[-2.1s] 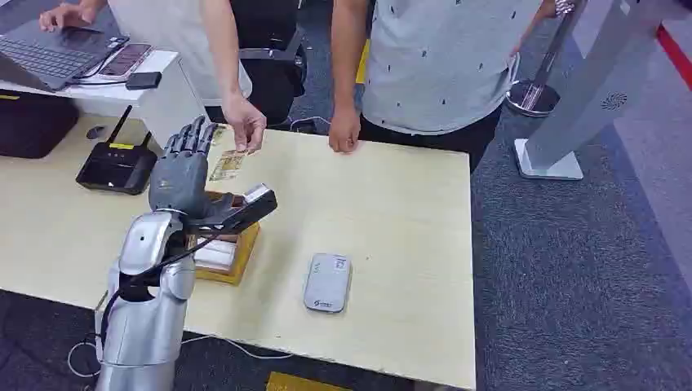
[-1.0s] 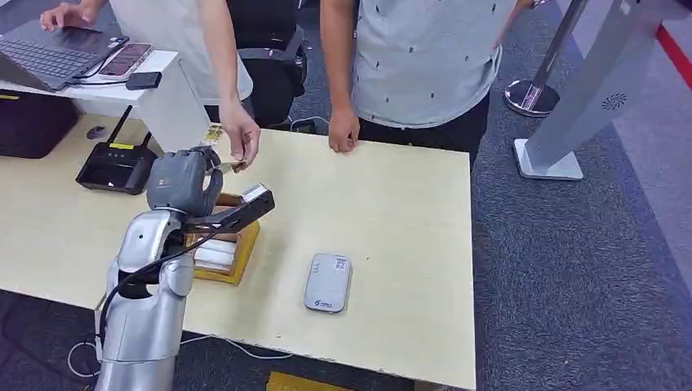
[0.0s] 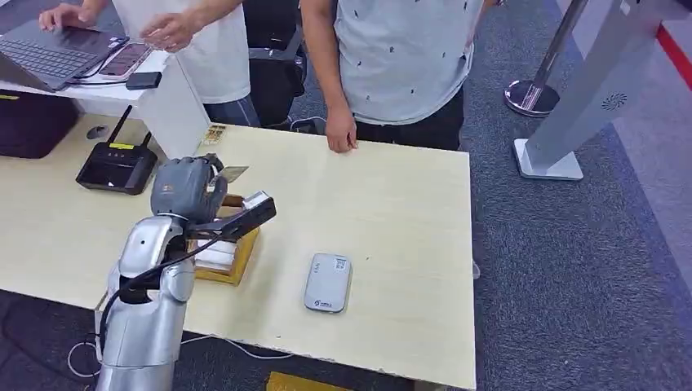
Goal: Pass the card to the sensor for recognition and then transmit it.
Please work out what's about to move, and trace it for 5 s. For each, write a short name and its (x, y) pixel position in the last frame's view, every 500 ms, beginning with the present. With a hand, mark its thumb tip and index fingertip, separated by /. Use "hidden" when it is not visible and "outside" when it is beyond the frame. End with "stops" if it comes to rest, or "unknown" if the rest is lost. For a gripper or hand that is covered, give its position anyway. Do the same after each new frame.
gold card: (229, 174) (289, 219) (324, 240) (354, 264) (344, 275) (333, 277) (324, 279) (316, 280) (329, 281) (323, 279) (311, 277)
robot hand: (222, 179)/(221, 166) (280, 224)/(281, 213) (315, 244)/(316, 233) (346, 267)/(347, 256) (337, 279)/(340, 266) (326, 282)/(330, 269) (318, 283)/(322, 270) (309, 284)/(314, 271) (323, 286)/(327, 273) (318, 284)/(321, 271) (305, 282)/(309, 269)
left person's right-side hand: (144, 31)/(140, 42) (137, 51)/(137, 65) (128, 47)/(130, 60) (129, 46)/(131, 62) (127, 45)/(128, 64) (127, 47)/(128, 65) (128, 50)/(131, 66) stops

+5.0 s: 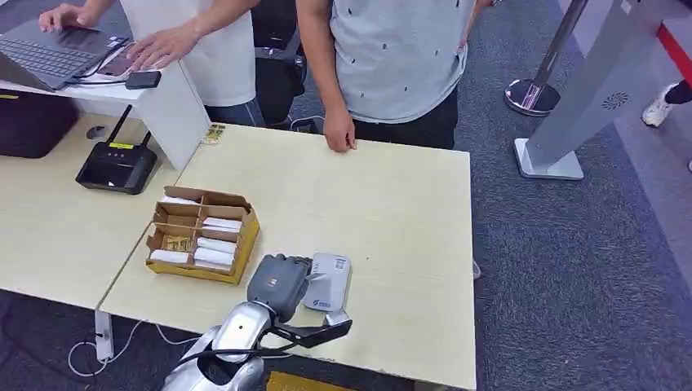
gold card: (311, 277) (293, 245) (227, 184) (178, 157) (152, 149) (141, 145) (145, 143) (165, 141) (186, 139) (202, 137) hidden
gold card: (214, 134) (214, 134) (214, 134) (214, 134) (214, 134) (214, 134) (215, 134) (220, 137) (224, 139) (228, 142) hidden
robot hand: (305, 282)/(309, 269) (289, 251)/(291, 239) (224, 191)/(224, 178) (173, 164)/(170, 150) (146, 159)/(142, 143) (137, 157)/(131, 139) (142, 157)/(136, 133) (153, 167)/(148, 126) (164, 176)/(161, 118) (187, 192)/(178, 123) (256, 233)/(215, 174)
left person's right-side hand: (129, 53)/(132, 68) (129, 53)/(132, 68) (152, 42)/(154, 56) (173, 66)/(174, 78) (160, 137)/(156, 149) (152, 133)/(149, 144) (156, 129)/(154, 140) (173, 127)/(174, 138) (191, 124)/(193, 136) (205, 135)/(210, 149) (207, 201)/(217, 219)
right person's hand: (355, 146)/(345, 151) (354, 146)/(344, 151) (353, 146)/(343, 151) (352, 147)/(343, 151) (352, 146)/(343, 150) (349, 150)/(341, 152) (346, 158)/(338, 156) (345, 157)/(338, 158) (344, 156)/(338, 160) (326, 158)/(322, 168) (238, 170)/(242, 199)

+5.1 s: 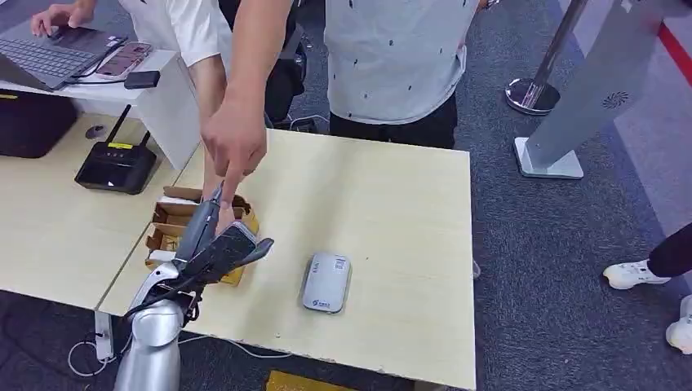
gold card: hidden (228, 142) (220, 135) (215, 132) stops
robot hand: (270, 241)/(223, 185) (265, 240)/(254, 177) (273, 262)/(267, 190) (267, 276)/(263, 204) (250, 280)/(250, 212) (247, 284)/(250, 216) (255, 290)/(255, 221) (264, 296)/(261, 225) (242, 308)/(241, 240) (196, 297)/(195, 234) (179, 292)/(179, 229)
left person's left-side hand: (71, 26)/(49, 32) (66, 24)/(45, 30) (70, 21)/(54, 26) stops
left person's right-side hand: (208, 214)/(218, 233) (194, 137)/(199, 146) (225, 129)/(230, 141) (221, 123)/(225, 133) (209, 123)/(212, 132) (200, 107)/(203, 118) (185, 79)/(188, 93) (170, 51)/(173, 67) stops
right person's hand: (221, 173)/(226, 205) (343, 161)/(335, 170) (348, 150)/(344, 158) (351, 145)/(349, 153) (351, 145)/(349, 153) outside outside outside (355, 143)/(347, 147) (350, 146)/(348, 153) (350, 145)/(348, 153)

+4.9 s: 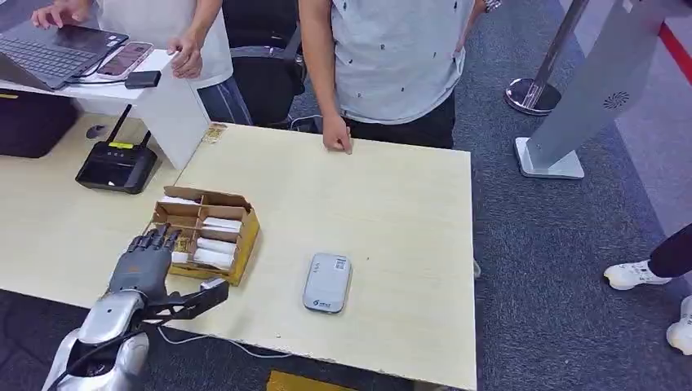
robot hand: (177, 295)/(177, 231) (185, 282)/(185, 220) (202, 280)/(202, 218) (215, 289)/(218, 233) (226, 298)/(231, 243) (225, 300)/(235, 237) (218, 297)/(225, 236) (196, 294)/(199, 230) (189, 287)/(190, 224) (193, 280)/(193, 226) (199, 273)/(200, 235)

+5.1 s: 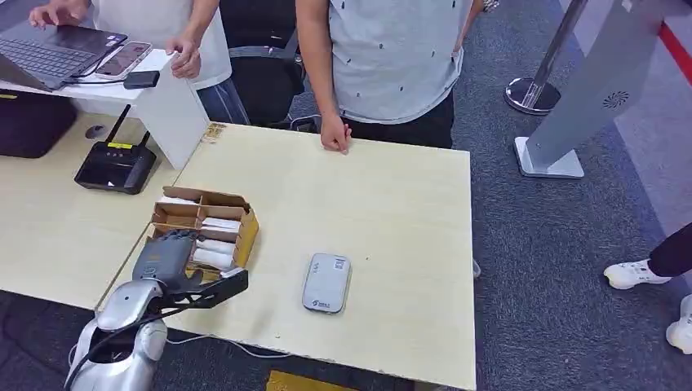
gold card: hidden hidden (210, 257) (207, 213) (191, 186) (186, 160) (204, 145) (214, 142) (223, 140) (221, 133) (218, 133)
robot hand: (200, 272)/(201, 237) (200, 262)/(202, 249) (204, 258)/(203, 244) (197, 215)/(195, 201) (181, 188)/(180, 177) (176, 161)/(175, 150) (195, 147)/(193, 135) (206, 145)/(203, 132) (215, 150)/(216, 122) (226, 151)/(213, 90) (245, 166)/(224, 99)
left person's right-side hand: (169, 52)/(172, 67) (169, 52)/(172, 67) (169, 52)/(172, 67) (191, 66)/(197, 78) (204, 93)/(214, 105) (207, 122)/(219, 132) (217, 136)/(227, 143) (226, 131)/(234, 139) (236, 129)/(244, 136) (231, 118)/(237, 125) (225, 116)/(231, 124)
right person's hand: (349, 144)/(345, 152) (349, 144)/(345, 152) (349, 144)/(346, 152) (349, 144)/(346, 152) (349, 144)/(346, 152) (357, 145)/(352, 153) (382, 147)/(373, 154) (412, 147)/(402, 155) (438, 149)/(429, 157) (444, 151)/(437, 159) (445, 151)/(438, 158)

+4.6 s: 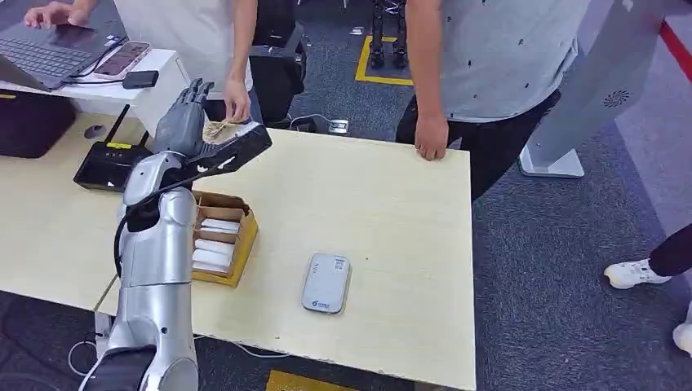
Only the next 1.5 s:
robot hand: (228, 151)/(211, 83) (249, 170)/(227, 103) (269, 189)/(243, 122) (290, 207)/(258, 142)
left person's left-side hand: (66, 22)/(48, 27) (70, 21)/(52, 28) (74, 21)/(57, 28) (78, 21)/(62, 29)
left person's right-side hand: (229, 116)/(235, 122) (224, 117)/(230, 125) (218, 118)/(225, 127) (213, 119)/(220, 130)

